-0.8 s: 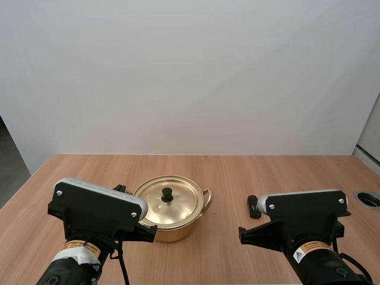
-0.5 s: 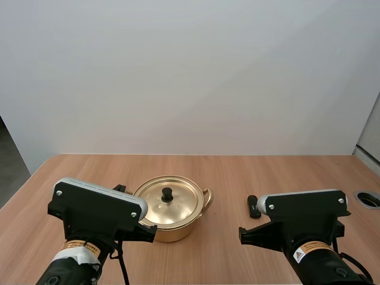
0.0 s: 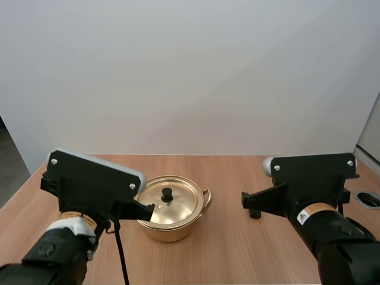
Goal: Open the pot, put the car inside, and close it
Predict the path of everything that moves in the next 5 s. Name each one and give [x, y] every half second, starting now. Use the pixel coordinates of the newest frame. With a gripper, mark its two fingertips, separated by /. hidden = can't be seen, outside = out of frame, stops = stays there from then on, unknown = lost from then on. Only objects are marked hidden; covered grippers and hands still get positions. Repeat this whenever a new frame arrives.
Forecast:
gold pot lid with black knob: [167, 202] [167, 202] [167, 202] [167, 202] [167, 202] [166, 201] [161, 172] [153, 104] [142, 21] [151, 11] [153, 45]
black toy car: [254, 207] [254, 207] [254, 207] [254, 207] [254, 207] [254, 207] [245, 196] [223, 169] [188, 177] [175, 210] [171, 219]
robot's left gripper: [118, 172]/[118, 172] [133, 150]/[133, 150] [160, 170]/[177, 180] [163, 187]/[179, 199] [163, 188]/[177, 198] [165, 190]/[174, 197] [153, 170]/[163, 175] [151, 109]/[162, 115] outside outside [139, 8]/[155, 13]
robot's right gripper: [278, 178]/[278, 178] [273, 161]/[273, 161] [250, 177]/[276, 172] [244, 192]/[268, 188] [243, 208]/[266, 203] [248, 212]/[260, 209] [248, 200]/[261, 197] [226, 158]/[238, 155] [180, 175]/[191, 171] [170, 211]/[181, 205] [188, 183]/[189, 183]

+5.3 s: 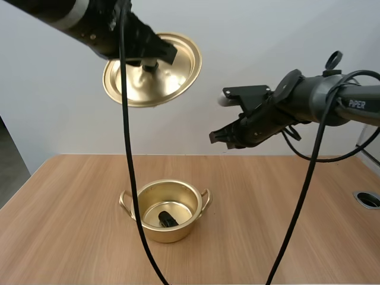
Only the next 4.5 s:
gold pot lid with black knob: [152, 69] [164, 150] [168, 192] [166, 202] stops
robot's left gripper: [139, 55]/[153, 60] [156, 137]/[167, 142] [161, 183]/[170, 188] [158, 183]/[171, 190] [158, 121]/[159, 121] [99, 82]/[99, 82] [99, 139]/[99, 139] [101, 176]/[101, 176] [114, 195]/[114, 195] [115, 194]/[115, 194]
robot's right gripper: [230, 145]/[230, 145] [254, 138]/[254, 138] [253, 139]/[253, 139] [252, 140]/[252, 140] [244, 135]/[244, 135] [246, 119]/[246, 119] [258, 136]/[258, 136] [262, 166]/[262, 166] [269, 193]/[269, 193] [260, 208]/[260, 208]

